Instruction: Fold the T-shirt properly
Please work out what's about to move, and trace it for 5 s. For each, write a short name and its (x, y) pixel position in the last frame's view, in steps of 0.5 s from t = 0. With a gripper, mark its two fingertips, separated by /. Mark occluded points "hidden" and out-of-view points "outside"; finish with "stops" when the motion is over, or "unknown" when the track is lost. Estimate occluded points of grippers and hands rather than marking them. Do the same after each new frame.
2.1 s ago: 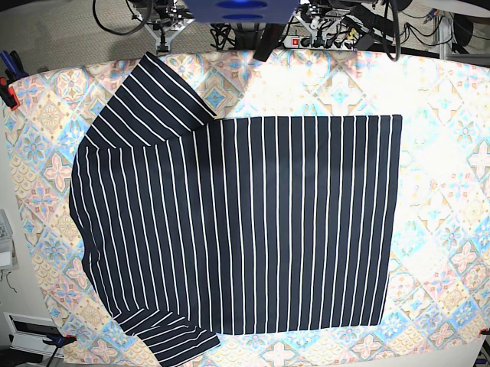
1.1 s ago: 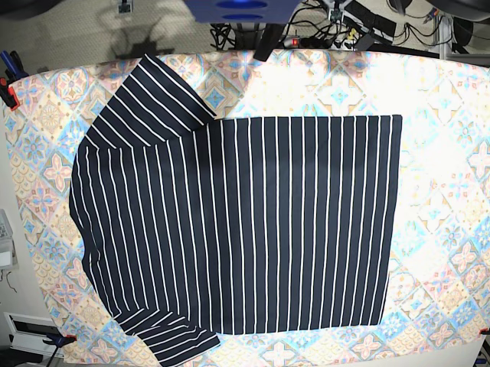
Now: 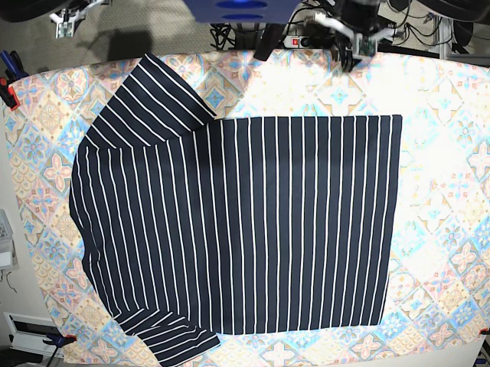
navy white-striped T-shirt: (228, 218) (228, 218) (228, 218) (228, 218) (228, 218) (228, 218) (228, 218) (228, 218) (228, 218) (228, 218) (230, 207)
robot's left gripper: (343, 65)/(342, 65) (357, 108)/(357, 109) (372, 110)/(368, 116) (378, 107)/(376, 118) (372, 120)/(371, 132) (367, 130)/(367, 130) (367, 129)/(367, 130) (366, 129)/(366, 130) (366, 129)/(366, 129) (366, 129)/(366, 129) (363, 124)/(363, 124)
robot's right gripper: (72, 26)/(71, 26) (67, 54)/(66, 54) (65, 68)/(65, 68) (65, 66)/(65, 66) (65, 69)/(65, 69) (85, 74)/(82, 74) (147, 51)/(139, 53) (157, 51)/(140, 54) (159, 53)/(144, 58) (156, 49)/(142, 54) (144, 52)/(143, 53)

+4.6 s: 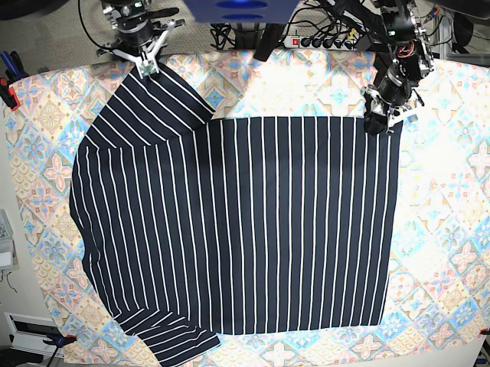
navy white-striped T-shirt: (228, 218) (230, 204) (232, 190) (234, 184) (234, 190) (234, 208) (237, 219) stops
robot's left gripper: (366, 128)/(366, 129) (363, 117)/(363, 118) (370, 84)/(370, 84) (365, 65)/(365, 66) (381, 109)/(381, 109) (379, 150)/(379, 150) (379, 159)/(379, 160) (380, 177)/(380, 177) (381, 178)/(380, 179) (379, 175)/(378, 178) (382, 161)/(377, 178)
robot's right gripper: (152, 51)/(143, 54) (139, 49)/(138, 49) (117, 24)/(116, 24) (107, 14)/(106, 15) (102, 66)/(101, 66) (97, 140)/(96, 140) (104, 199)/(103, 199) (119, 212)/(118, 213) (122, 227)/(121, 227) (140, 232)/(136, 233) (122, 218)/(109, 219)

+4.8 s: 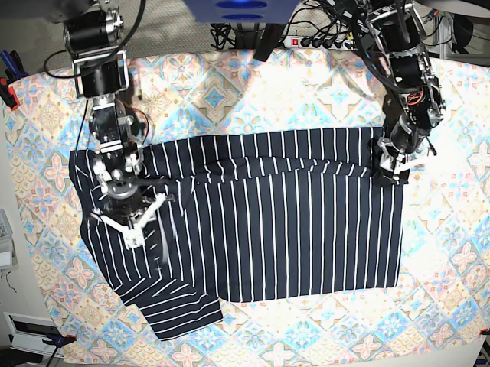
navy white-striped T-shirt: (236, 221) (236, 221) (236, 221) (236, 221) (236, 221) (236, 221) (236, 221) (236, 221) (236, 221) (236, 221) (230, 203)
robot's left gripper: (381, 167)/(377, 184) (378, 152)/(373, 167) (361, 126)/(360, 143) (368, 132)/(368, 149) (362, 152)/(362, 154) (362, 152)/(362, 153) (362, 152)/(362, 152) (362, 152)/(362, 152) (362, 152)/(362, 153) (363, 152)/(363, 153) (363, 142)/(363, 143)
robot's right gripper: (141, 229)/(130, 231) (107, 168)/(95, 169) (102, 157)/(89, 159) (102, 157)/(90, 158) (89, 148)/(75, 148) (100, 162)/(88, 151) (115, 160)/(106, 149) (117, 173)/(109, 161) (99, 146)/(91, 134) (104, 169)/(99, 155) (95, 144)/(95, 144)

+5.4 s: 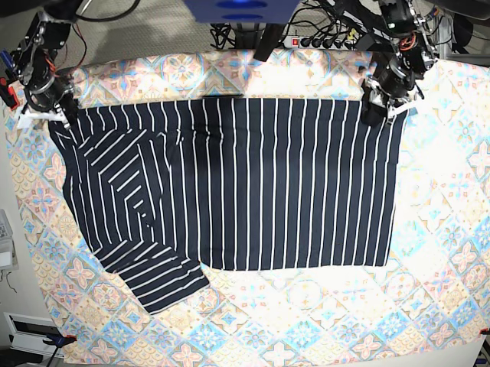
navy white-striped T-shirt: (225, 188) (223, 163) (218, 154) (212, 149) stops
robot's left gripper: (365, 121)/(365, 122) (365, 87)/(365, 87) (364, 79)/(363, 86) (360, 69)/(359, 80) (360, 74)/(359, 85) (384, 85)/(384, 97) (398, 148)/(396, 160) (398, 196)/(394, 207) (385, 215)/(378, 226) (382, 199)/(375, 211) (360, 201)/(354, 211)
robot's right gripper: (78, 117)/(78, 116) (75, 94)/(74, 93) (74, 91)/(71, 88) (50, 73)/(48, 69) (49, 74)/(47, 70) (41, 93)/(38, 84) (54, 156)/(47, 150) (80, 188)/(69, 184) (81, 193)/(70, 190) stops

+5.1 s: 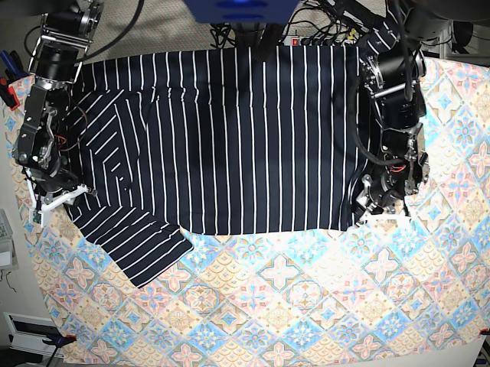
navy white-striped T-shirt: (210, 147) (210, 146) (215, 141) stops
robot's left gripper: (354, 202)/(352, 204) (364, 192)/(363, 192) (391, 190)/(390, 191) (396, 195)/(395, 195) (394, 183)/(394, 184) (395, 183)/(394, 184) (395, 183)/(394, 184) (395, 184)/(394, 184) (386, 183)/(385, 183) stops
robot's right gripper: (80, 194)/(70, 190) (72, 202)/(62, 199) (96, 216)/(76, 218) (120, 225)/(99, 232) (121, 234)/(100, 239) (138, 218)/(118, 224) (137, 222)/(136, 222) (117, 228)/(116, 228) (128, 241)/(111, 240) (143, 239)/(126, 235) (147, 227)/(131, 223)

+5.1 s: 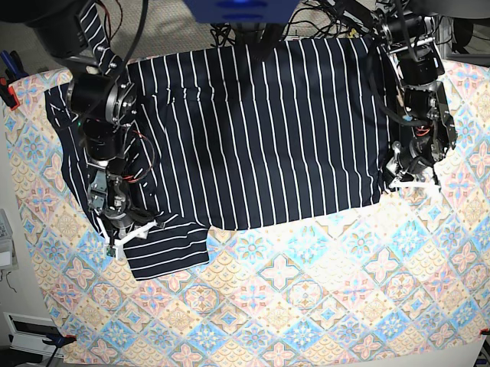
navy white-striped T-shirt: (217, 141) (215, 139) (212, 134) (211, 130) (210, 122) (208, 113) (205, 103) (203, 98) stops
robot's left gripper: (386, 179)/(385, 180) (386, 179)/(385, 180) (385, 180)/(385, 181) (387, 187)/(386, 187) (385, 181)/(384, 181) (380, 153)/(379, 154) (378, 126)/(377, 127) (375, 109)/(374, 109) (369, 100)/(368, 101) stops
robot's right gripper: (147, 226)/(131, 222) (126, 224)/(125, 224) (105, 222)/(104, 221) (92, 212)/(91, 212) (73, 179)/(72, 179) (63, 158)/(63, 158) (64, 145)/(63, 144) (67, 137)/(66, 137) (59, 135)/(51, 132) (72, 179)/(64, 179) (82, 178)/(66, 175)

